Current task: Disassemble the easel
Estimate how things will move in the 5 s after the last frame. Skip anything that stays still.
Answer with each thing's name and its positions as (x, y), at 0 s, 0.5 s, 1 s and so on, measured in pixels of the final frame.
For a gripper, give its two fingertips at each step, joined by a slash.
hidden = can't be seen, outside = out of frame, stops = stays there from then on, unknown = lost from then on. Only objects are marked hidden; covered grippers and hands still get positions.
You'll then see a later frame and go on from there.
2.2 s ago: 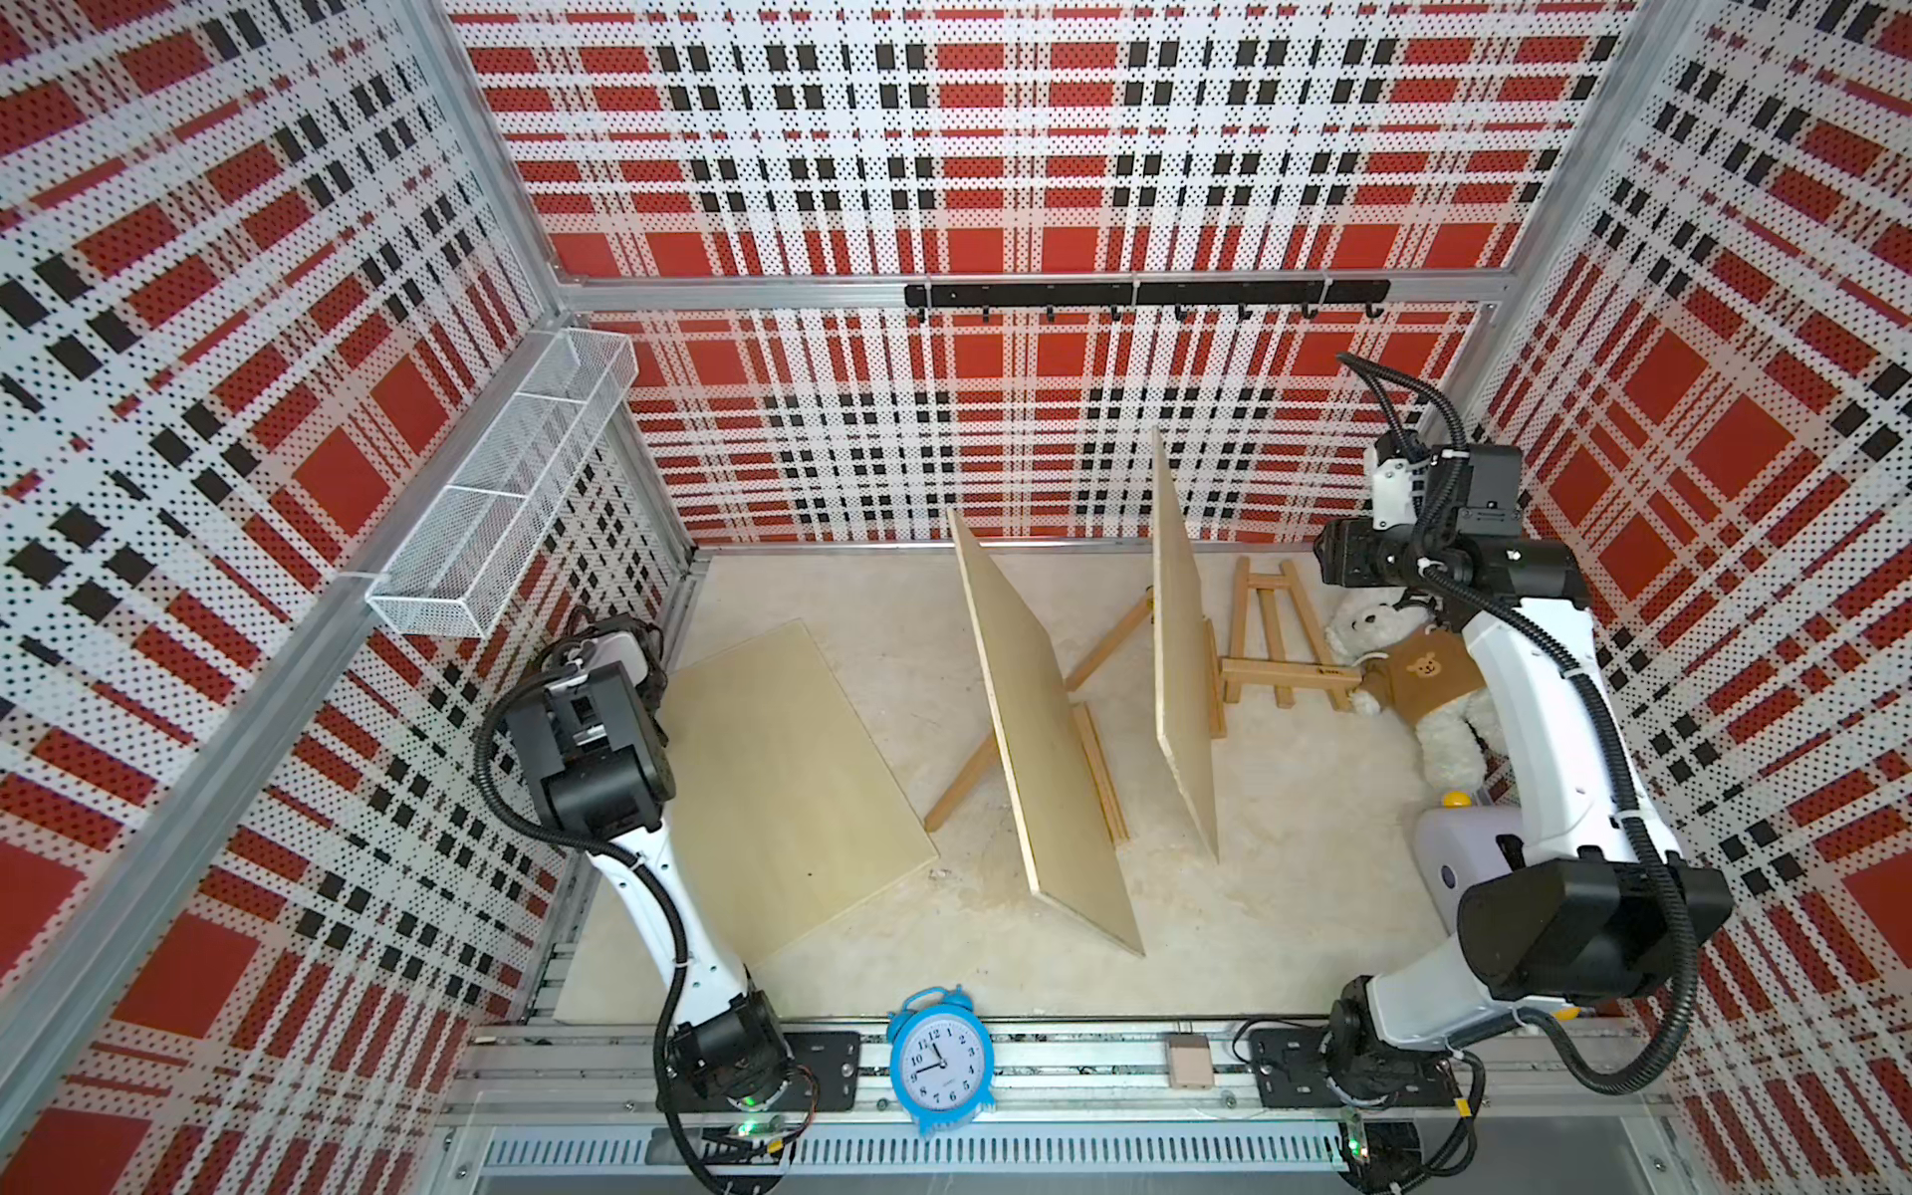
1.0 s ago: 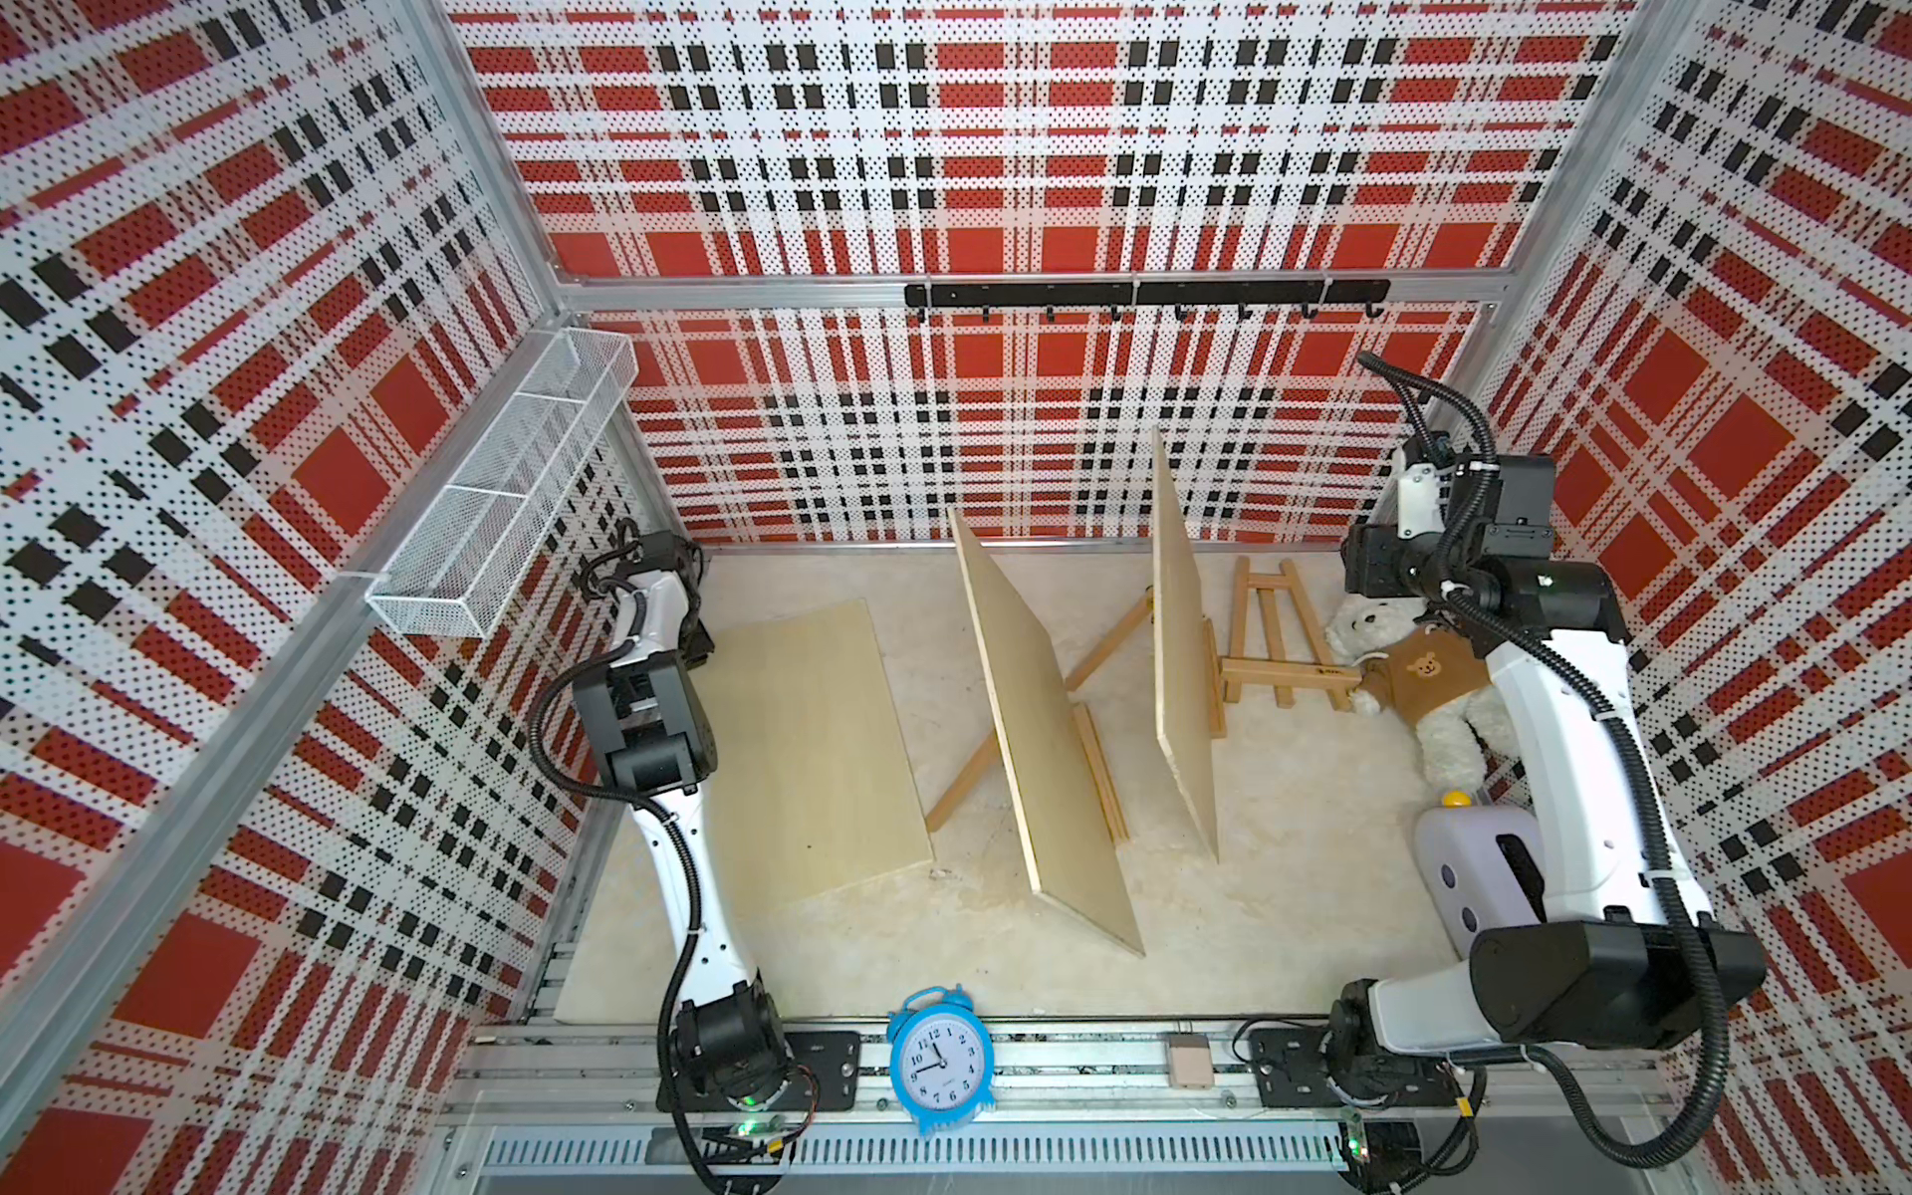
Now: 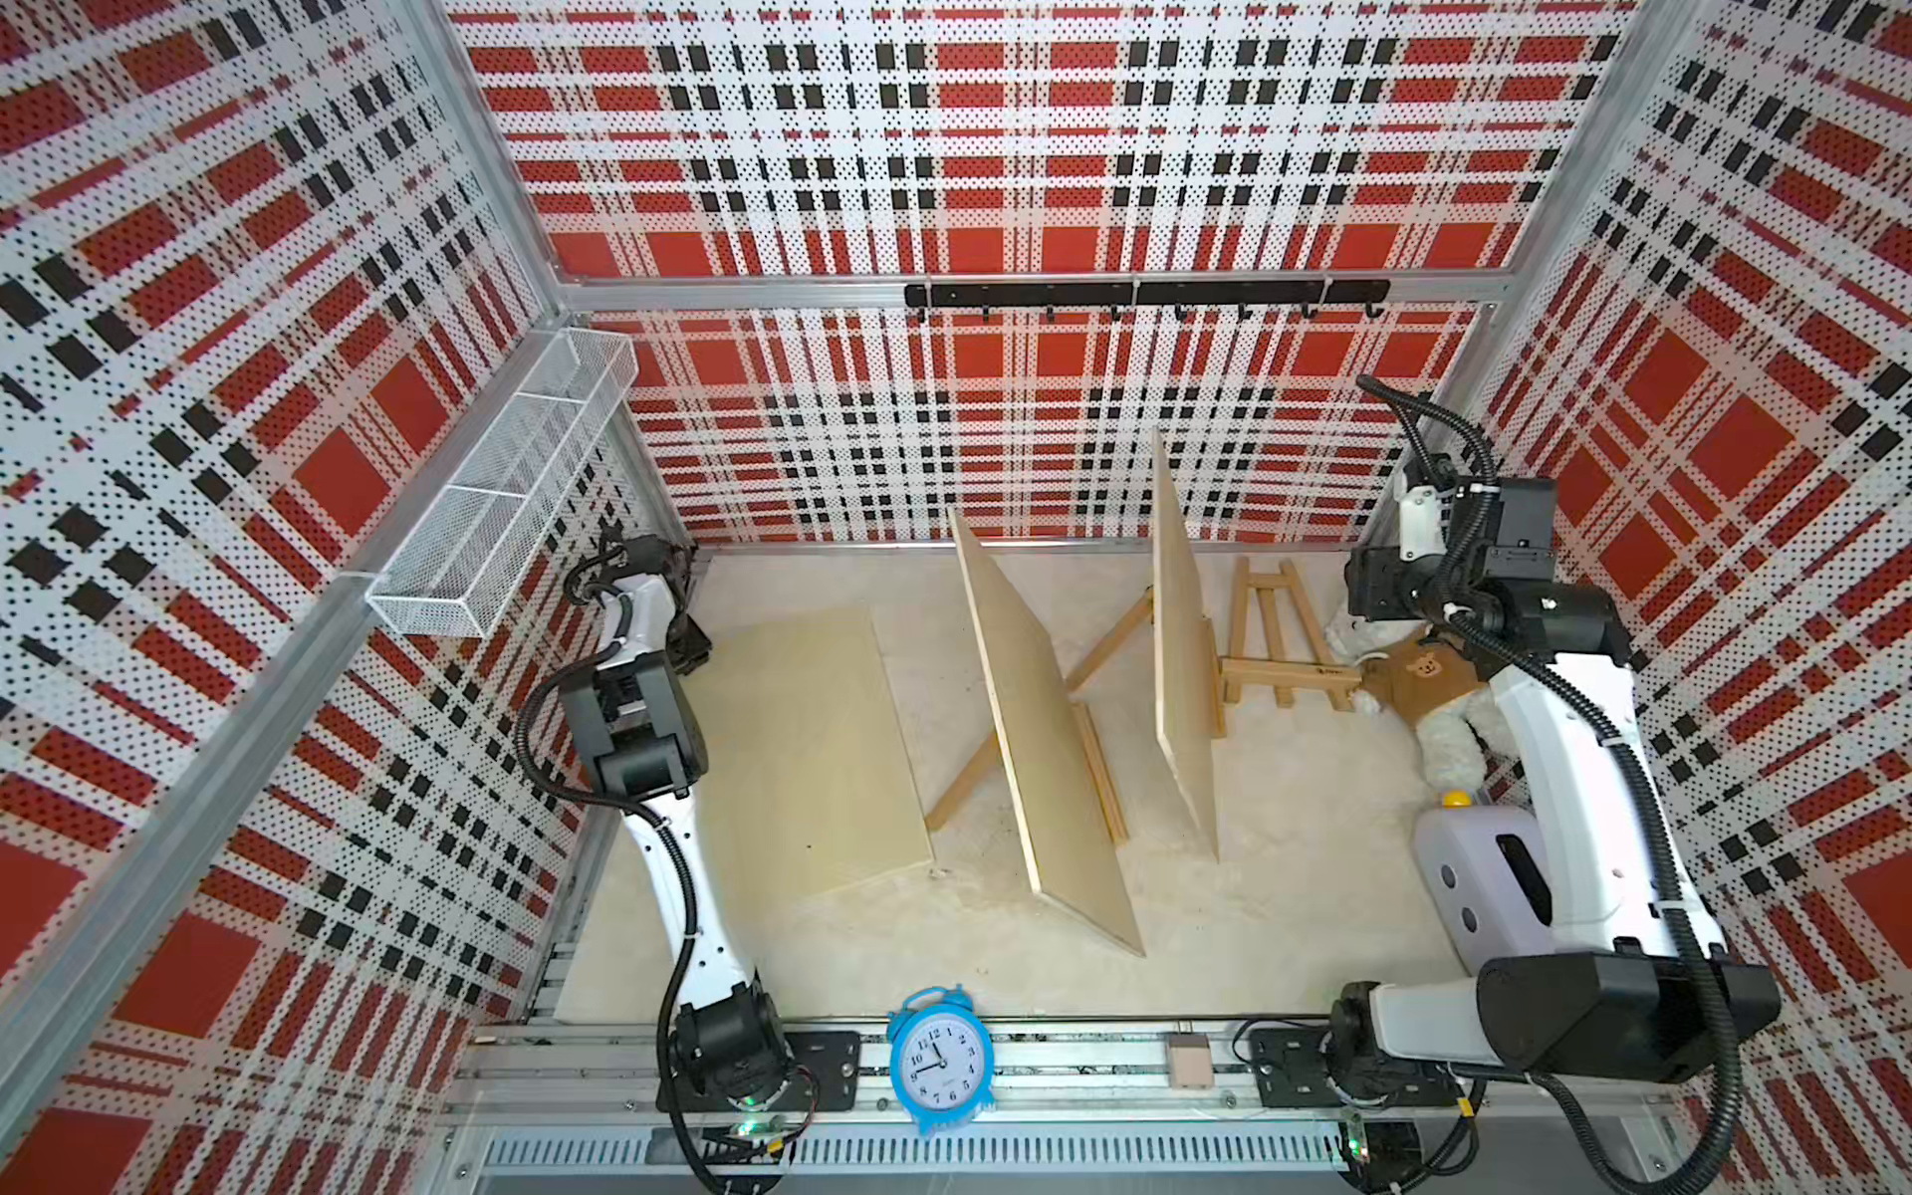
robot's left gripper: (660, 687)/(687, 672) (671, 679)/(697, 663) (672, 676)/(695, 658) (675, 662)/(699, 645) (705, 644)/(728, 628) (730, 633)/(753, 617) (748, 629)/(772, 612) (759, 565)/(793, 550) (867, 542)/(911, 537) (953, 662)/(1003, 663) (959, 669)/(1000, 665)
robot's right gripper: (1348, 570)/(1414, 569) (1353, 563)/(1420, 562) (1362, 560)/(1432, 560) (1370, 555)/(1441, 557) (1373, 553)/(1444, 556) (1369, 560)/(1440, 563) (1367, 563)/(1439, 566) (1334, 570)/(1398, 572) (1276, 600)/(1337, 602) (1280, 611)/(1334, 617) (1260, 618)/(1306, 626)

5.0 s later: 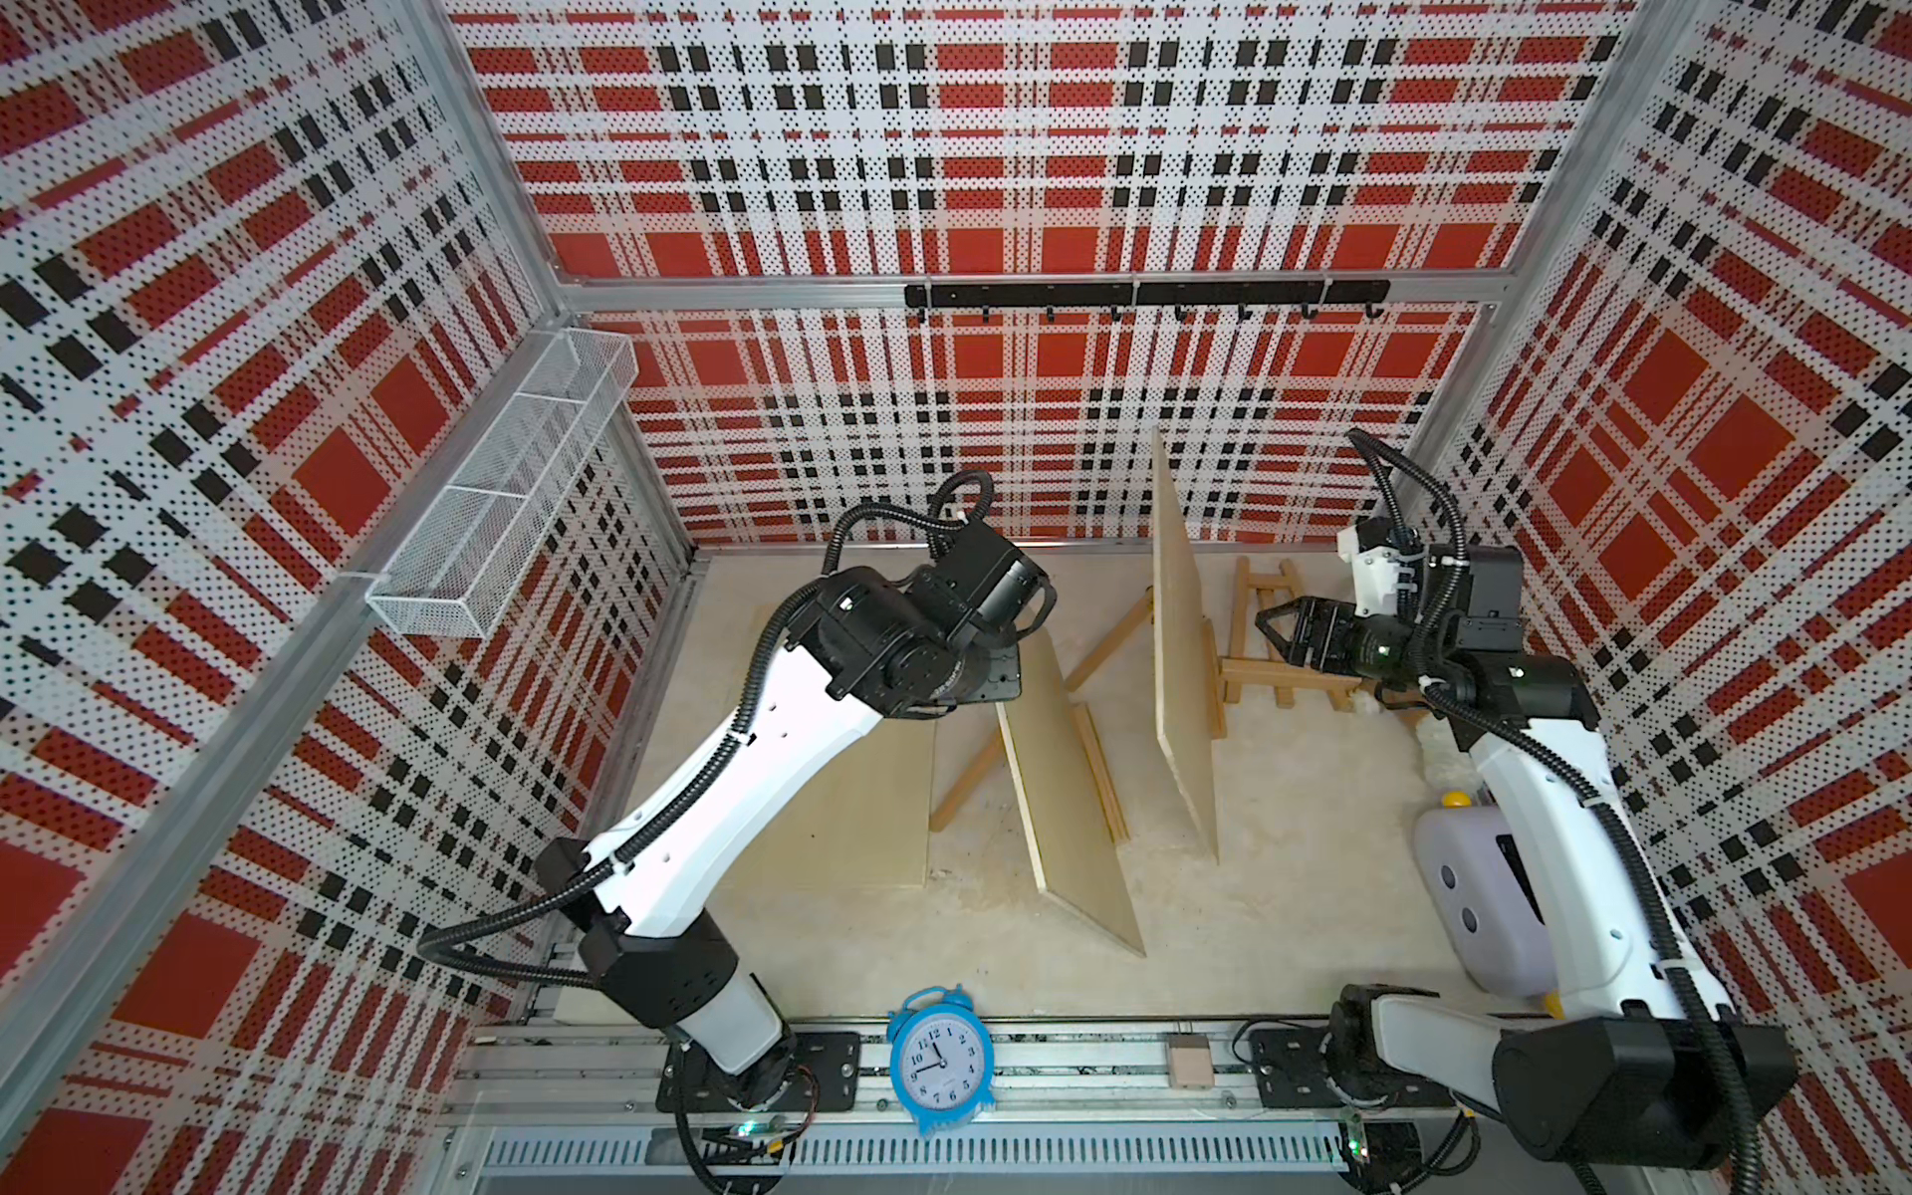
plywood board: (1046, 747) (1048, 747) (1050, 747) (1050, 746) (1035, 736) (994, 695) (878, 692) (811, 688) (846, 723) (851, 730) (833, 720)
robot's left gripper: (959, 669)/(1000, 665) (995, 658)/(1028, 656) (987, 661)/(1009, 660) (1012, 645)/(1022, 643) (1010, 633)/(1018, 632) (965, 598)/(975, 597) (817, 608)/(826, 608) (739, 616)/(750, 616) (835, 640)/(844, 639) (804, 632)/(811, 629) (778, 636)/(784, 633)

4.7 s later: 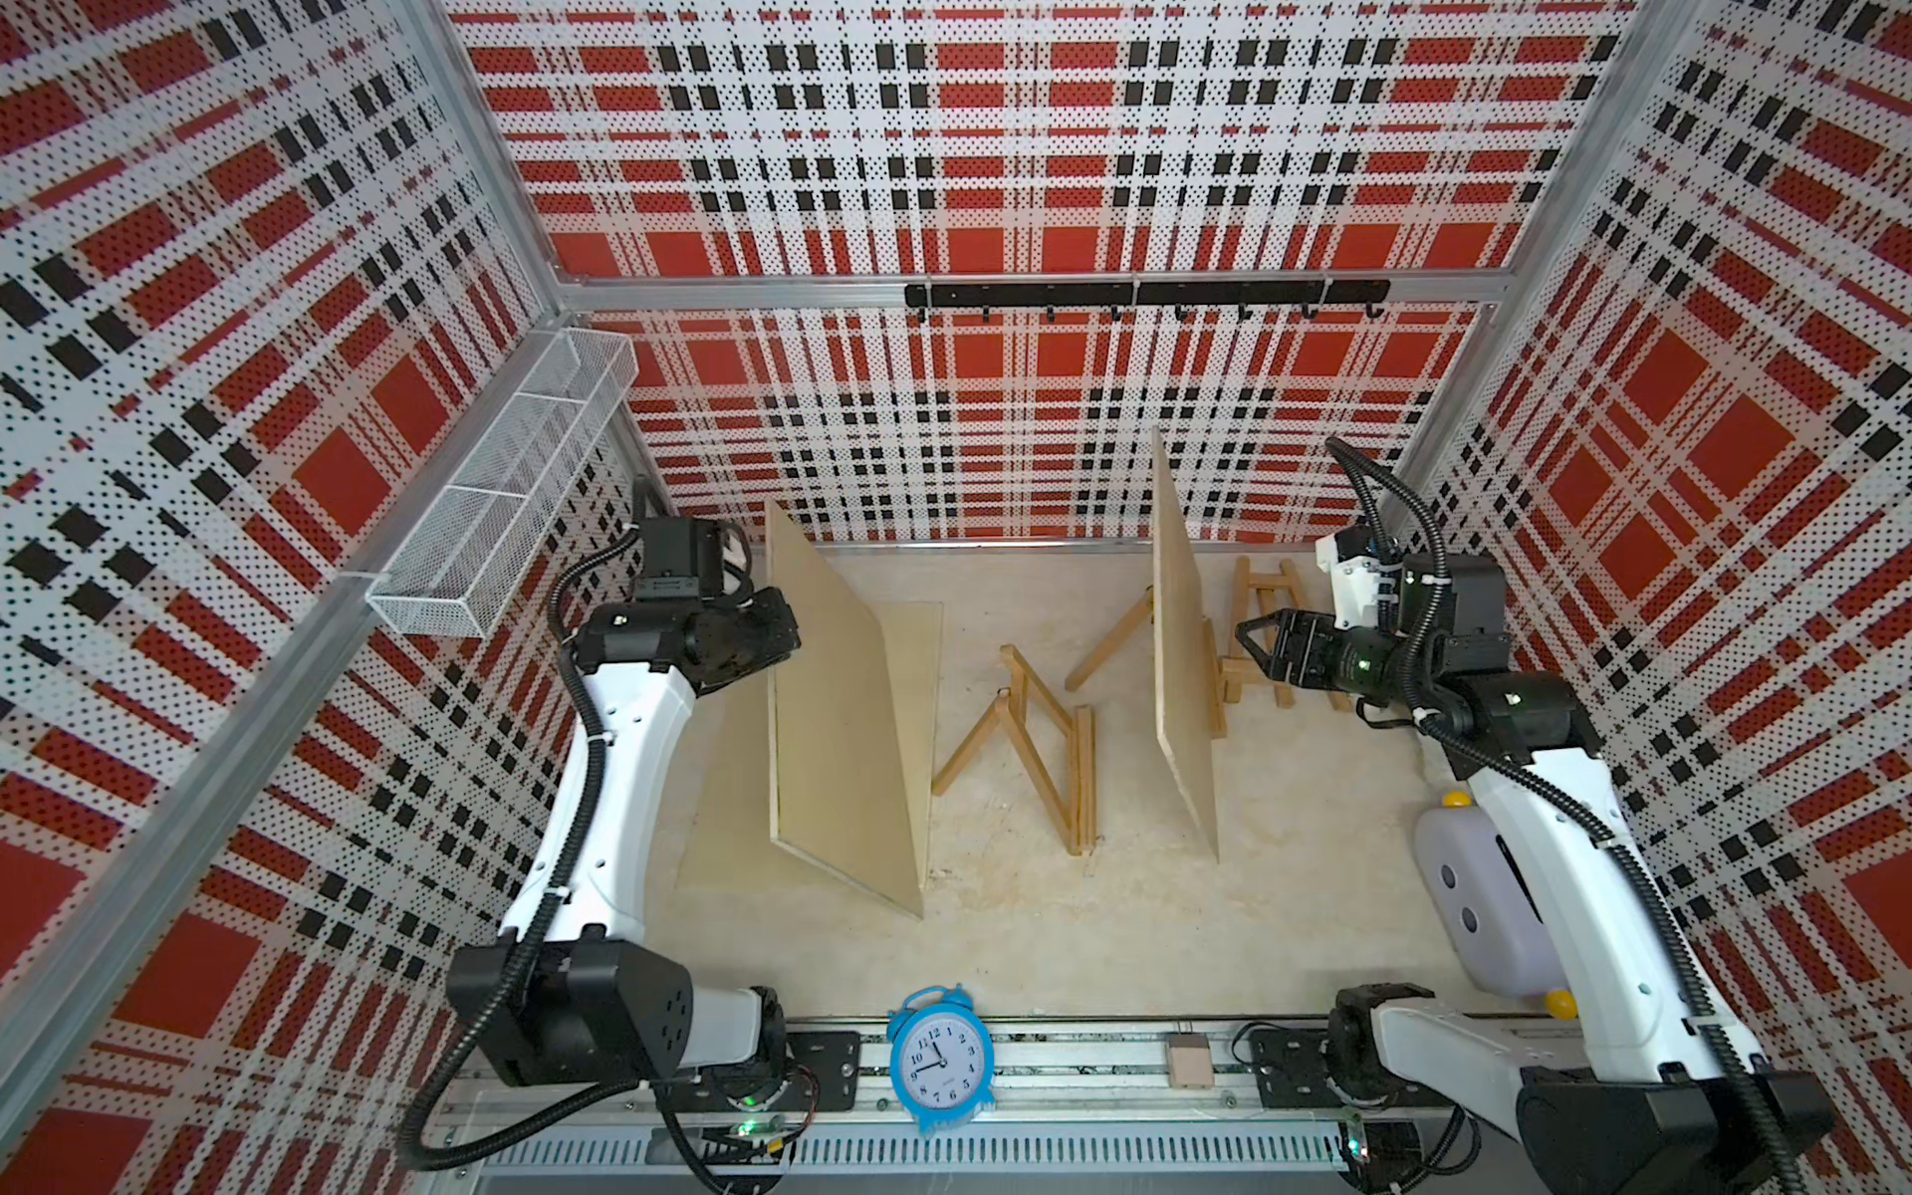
plywood board: (840, 723) (830, 721) (822, 723) (819, 720) (813, 711) (810, 714) (816, 746) stops
robot's left gripper: (787, 636)/(794, 633) (765, 643)/(770, 640) (748, 655)/(756, 652) (734, 659)/(746, 655) (719, 656)/(737, 652) (710, 664)/(731, 660) (674, 750)/(679, 750) (659, 768)/(670, 767) (677, 770)/(692, 759) (672, 720)/(685, 709) (699, 688)/(712, 678)
robot's right gripper: (1237, 630)/(1281, 637) (1218, 622)/(1262, 627) (1211, 609)/(1255, 613) (1205, 606)/(1250, 611) (1203, 605)/(1247, 610) (1199, 603)/(1243, 607) (1200, 602)/(1245, 607) (1203, 602)/(1248, 604) (1167, 597)/(1213, 589) (1145, 605)/(1193, 593) (1137, 591)/(1186, 581)

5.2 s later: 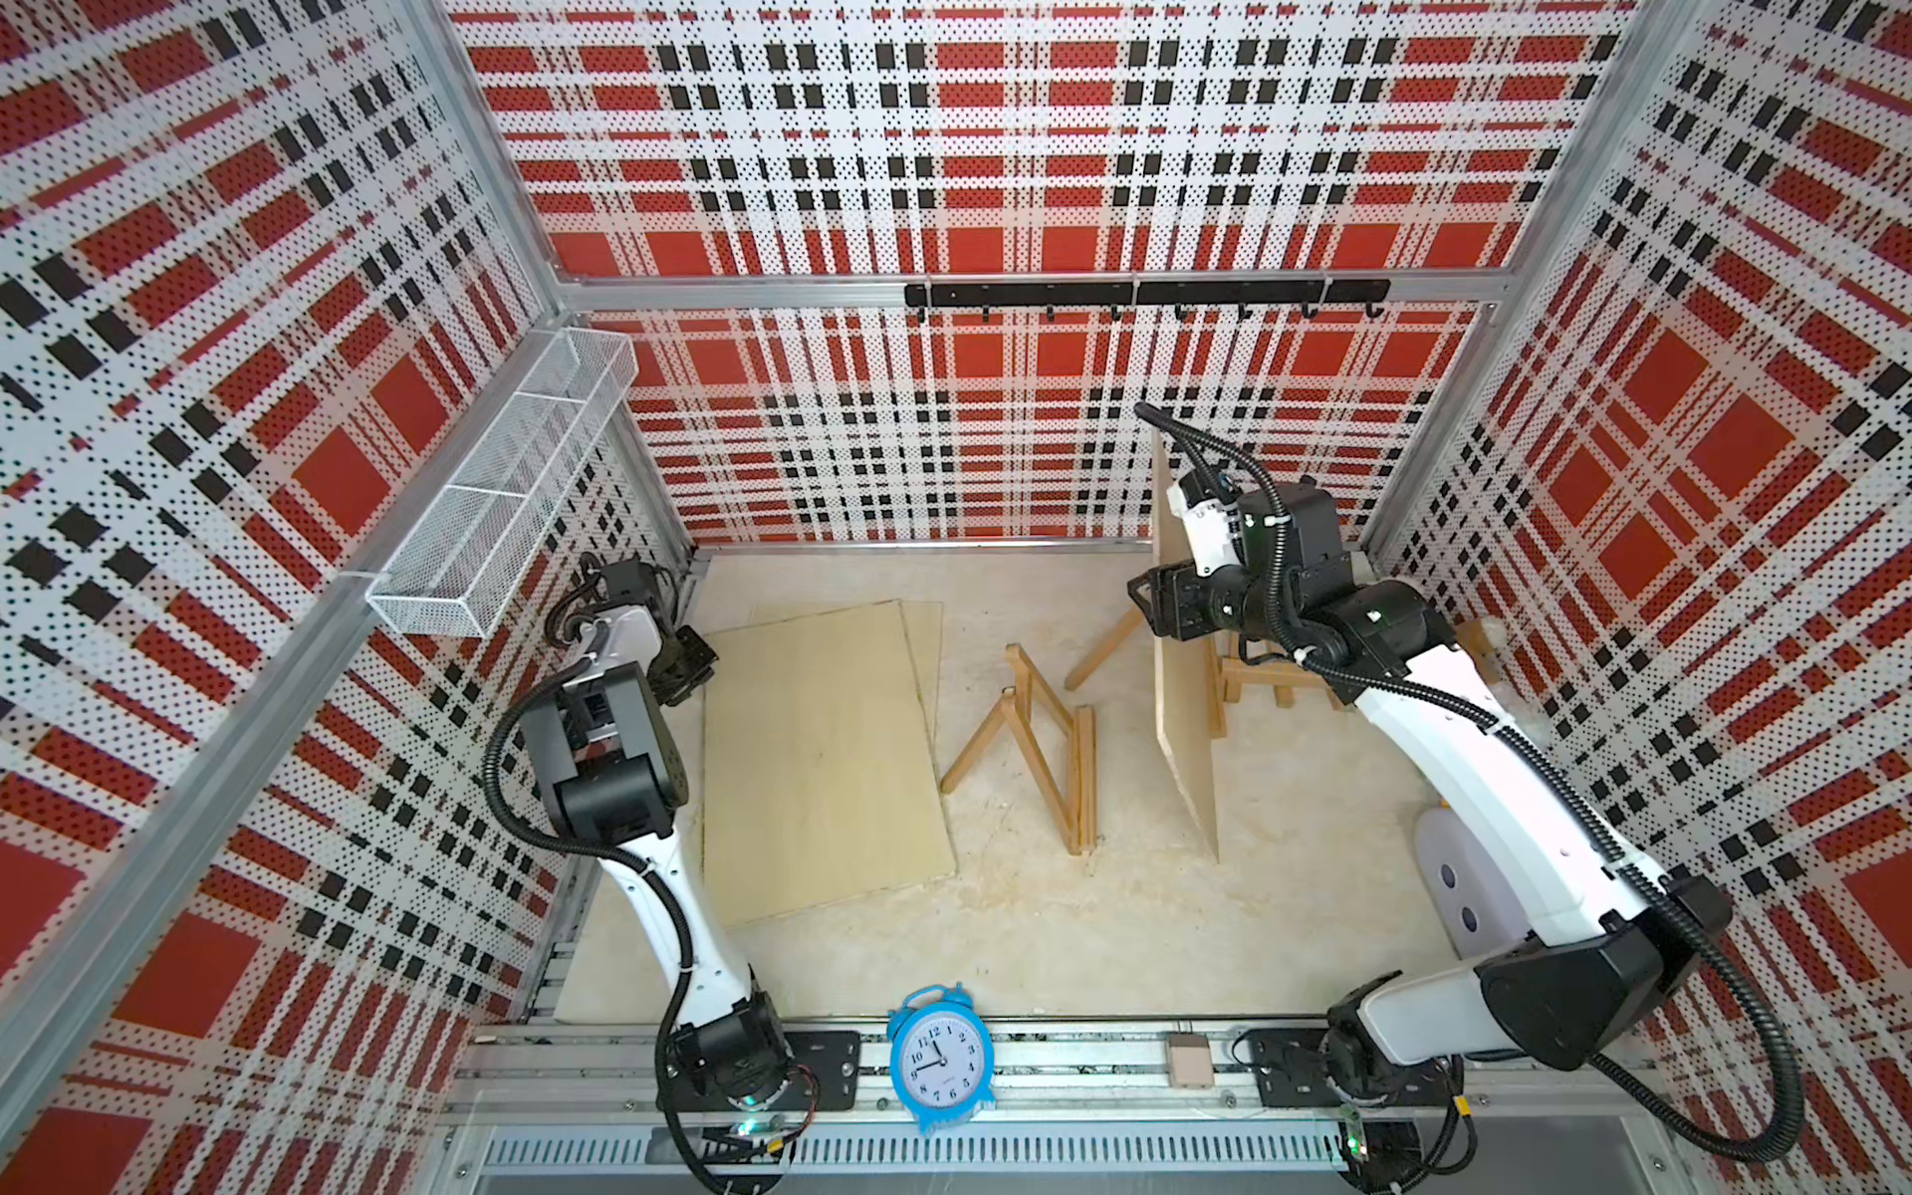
small wooden easel: (1037, 744) (1037, 744) (1037, 744) (1037, 744) (1037, 744) (1033, 737) (1025, 719) (1022, 705) (1032, 720) (1026, 739) (1025, 740)
robot's left gripper: (692, 690)/(705, 679) (820, 623)/(838, 615) (944, 664)/(977, 659) (979, 710)/(1016, 705) (991, 709)/(1021, 705) (1006, 710)/(1030, 707) (1009, 707)/(1020, 706) (957, 666)/(968, 665) (952, 685)/(962, 686) (937, 697)/(947, 699) (936, 700)/(946, 701)
robot's right gripper: (1128, 588)/(1175, 575) (1110, 578)/(1156, 551) (1112, 586)/(1161, 560) (1113, 599)/(1160, 574) (1116, 601)/(1163, 577) (1120, 606)/(1166, 582) (1124, 606)/(1170, 582) (1097, 621)/(1129, 590) (1048, 649)/(1069, 604) (1017, 689)/(1034, 644) (1010, 685)/(1026, 652)

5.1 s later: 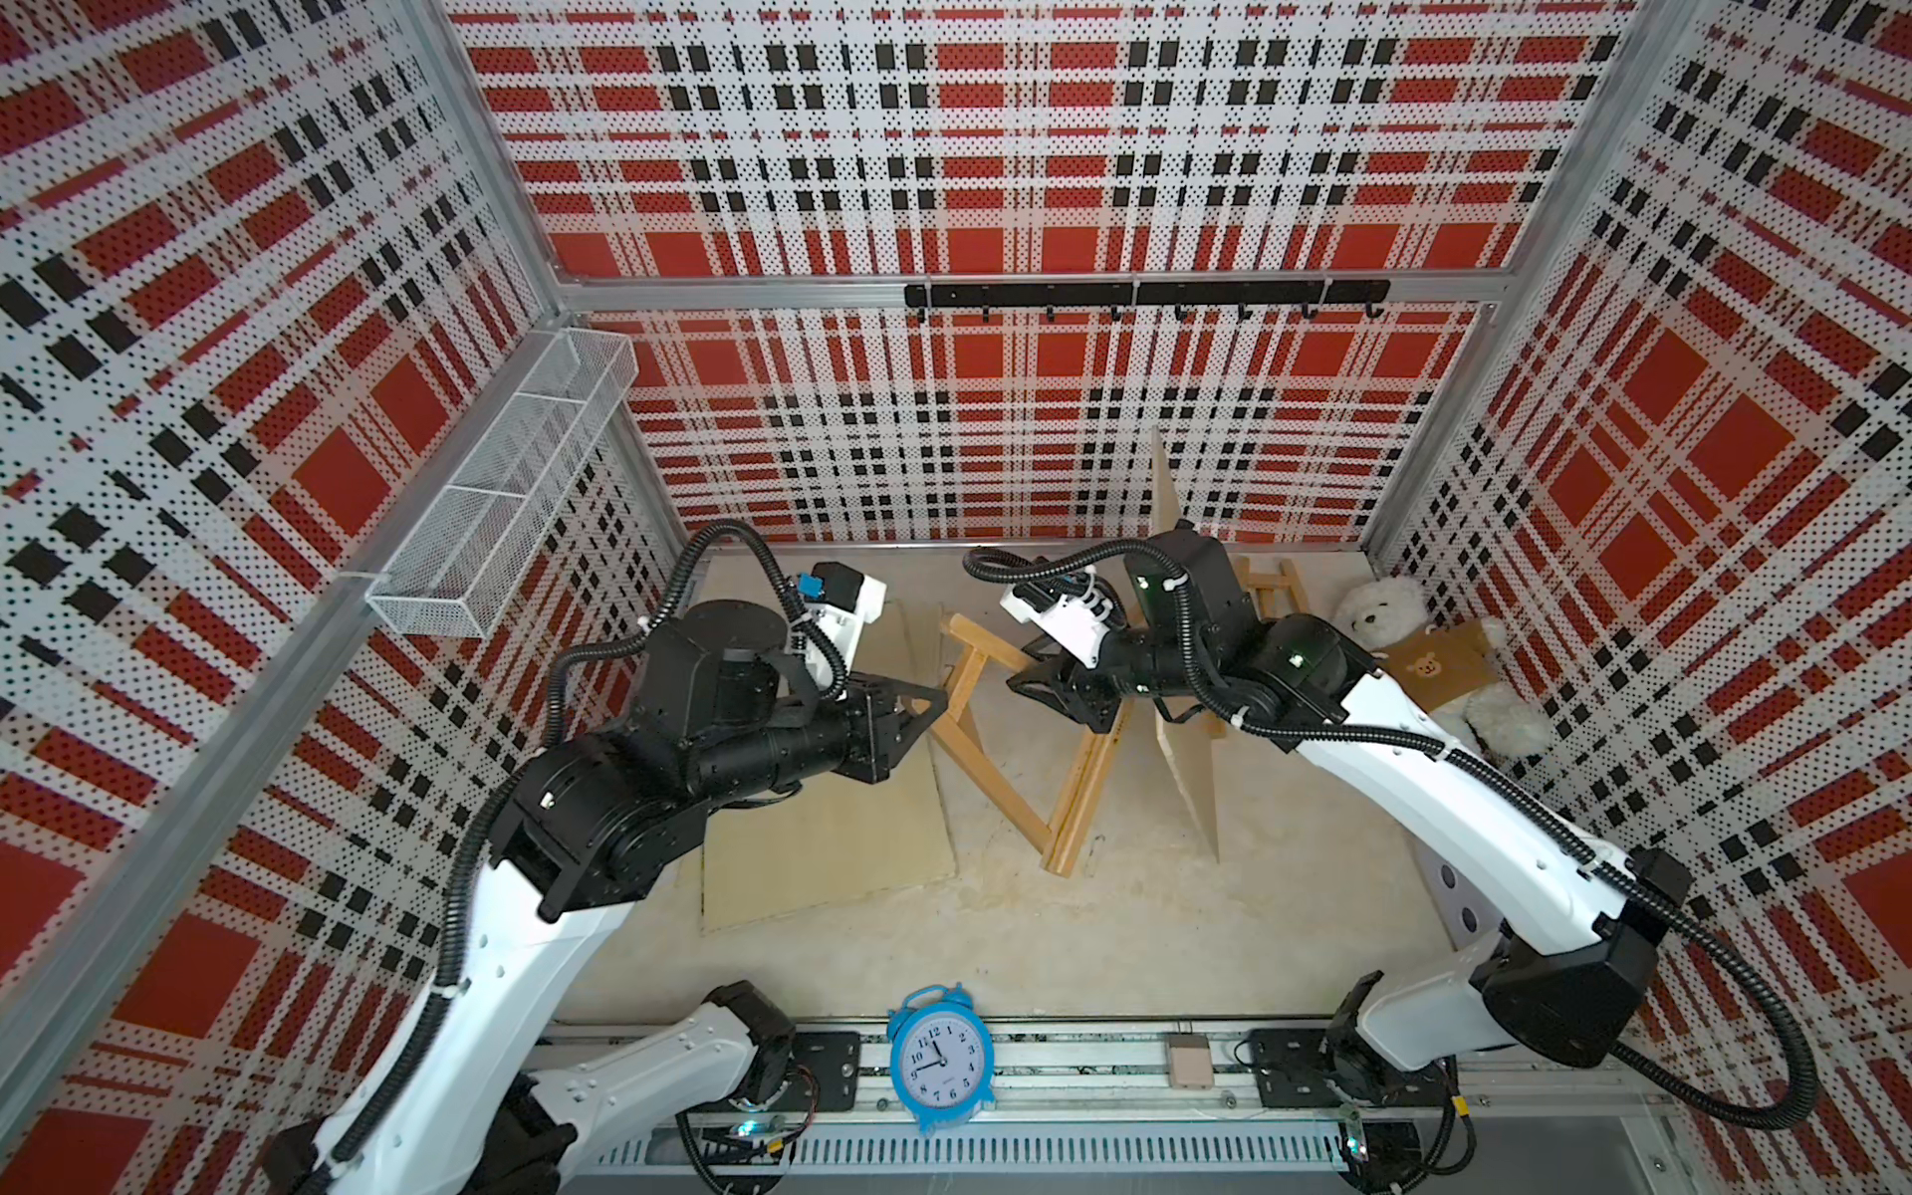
small wooden easel: (1025, 741) (998, 753) (998, 675) (998, 675) (987, 665) (977, 654) (979, 659) (968, 641) (979, 600) (1003, 558) (994, 555)
robot's left gripper: (935, 699)/(945, 701) (903, 671)/(928, 672) (862, 667)/(885, 667) (934, 675)/(960, 677) (882, 674)/(915, 673) (899, 683)/(932, 681) (926, 684)/(938, 685) (924, 644)/(934, 641) (939, 573)/(945, 569) (969, 553)/(972, 548) (954, 538)/(953, 532)
robot's right gripper: (1010, 684)/(1023, 656) (1003, 690)/(1011, 675) (1011, 625)/(1022, 615) (1014, 626)/(1027, 616) (1004, 603)/(1018, 593) (991, 607)/(1005, 598) (987, 611)/(1000, 602) (996, 574)/(1027, 553) (1074, 508)/(1114, 485) (1065, 497)/(1106, 477) (1050, 479)/(1091, 461)

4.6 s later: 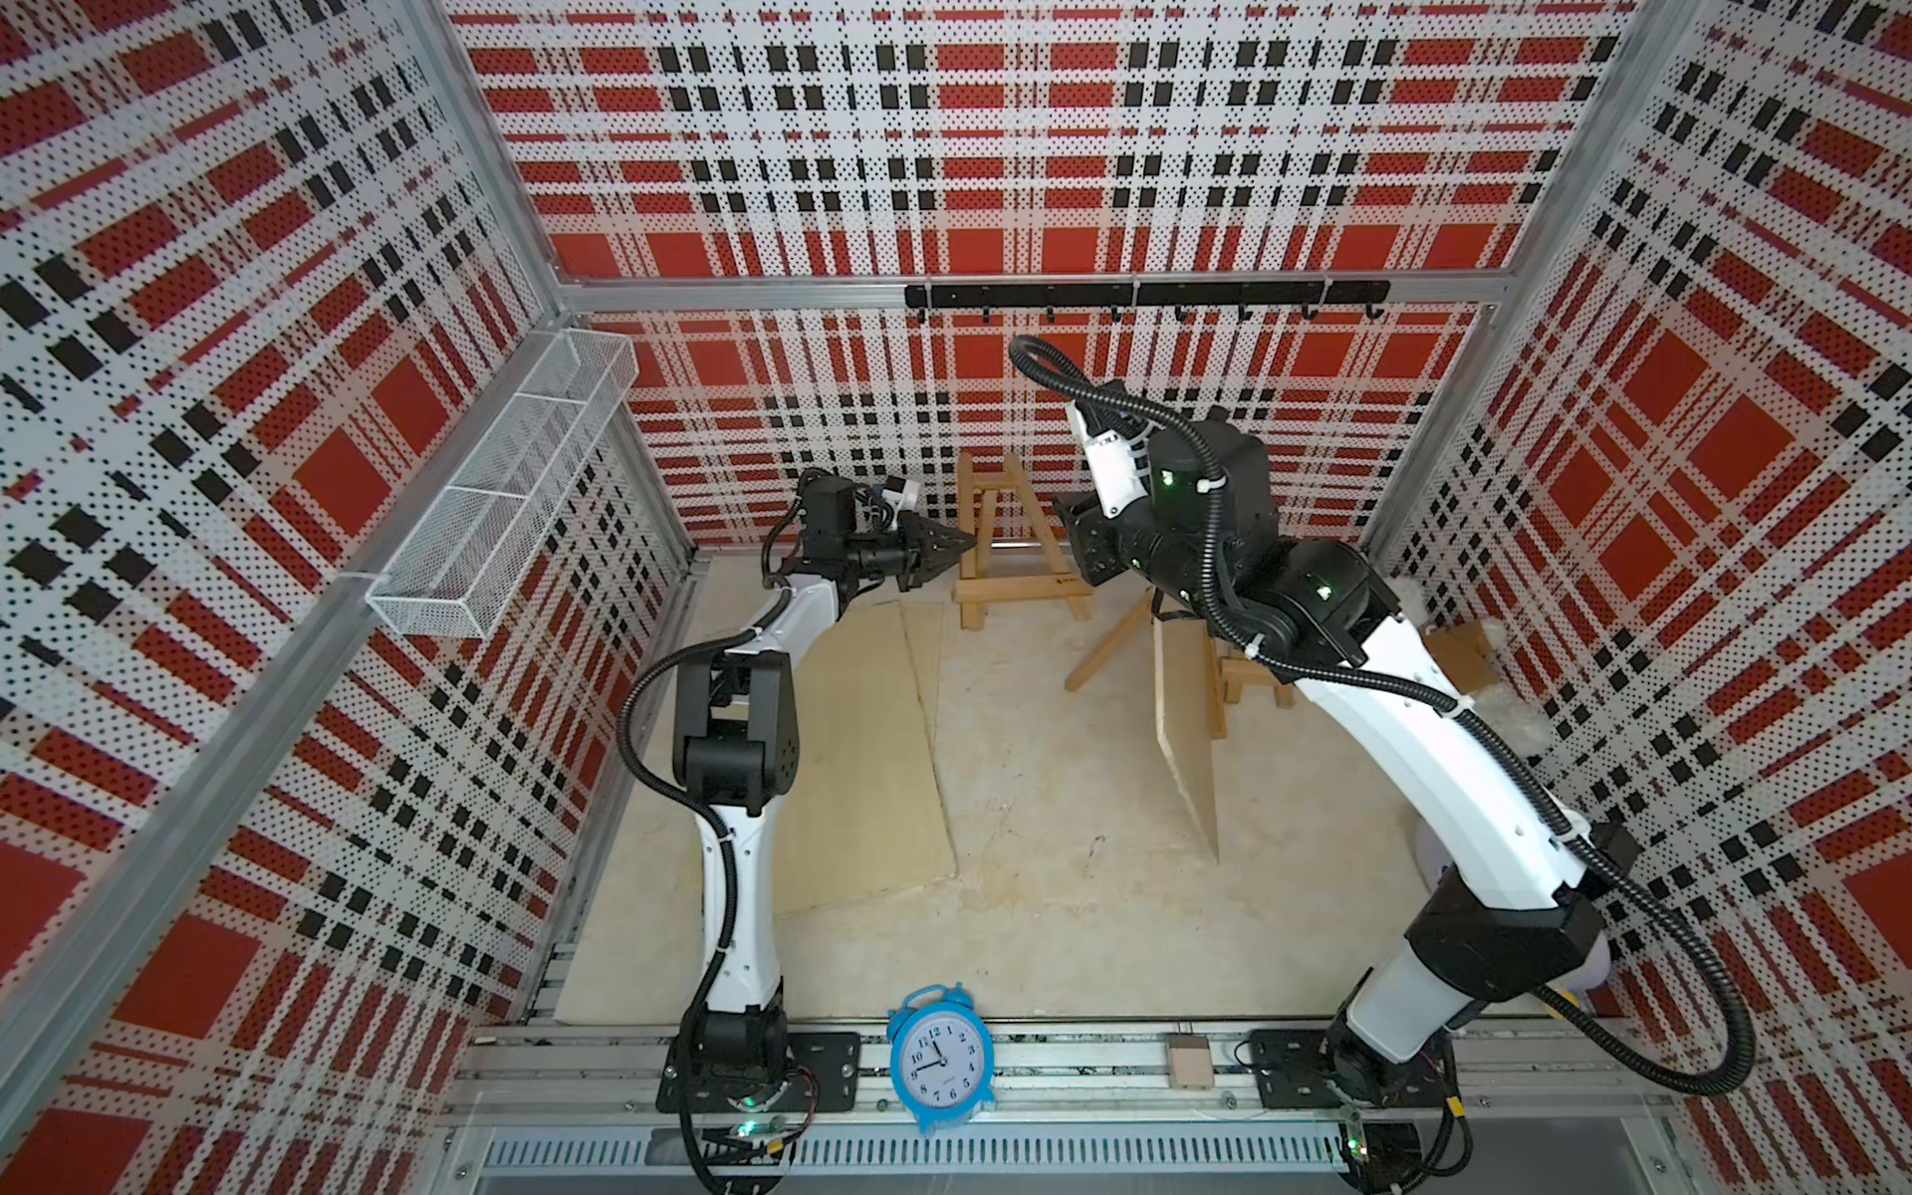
small wooden easel: (1010, 550) (991, 556) (974, 589) (988, 624) (1001, 637) (1004, 645) (1016, 652) (1025, 649) stops
robot's left gripper: (970, 544)/(972, 538) (953, 539)/(953, 533) (930, 558)/(936, 554) (967, 605)/(972, 602) (973, 614)/(978, 610) (969, 629)/(973, 624) (990, 636)/(995, 631) (992, 635)/(997, 630) (1003, 620)/(1009, 615) (1008, 614)/(1013, 609) (979, 641)/(996, 629)
robot's right gripper: (1056, 496)/(1096, 477) (1050, 476)/(1090, 458) (1056, 477)/(1097, 460) (1047, 503)/(1086, 486) (1058, 497)/(1098, 480) (1057, 501)/(1097, 484) (1065, 501)/(1105, 485) (1081, 501)/(1122, 484) (1093, 501)/(1134, 484) stops

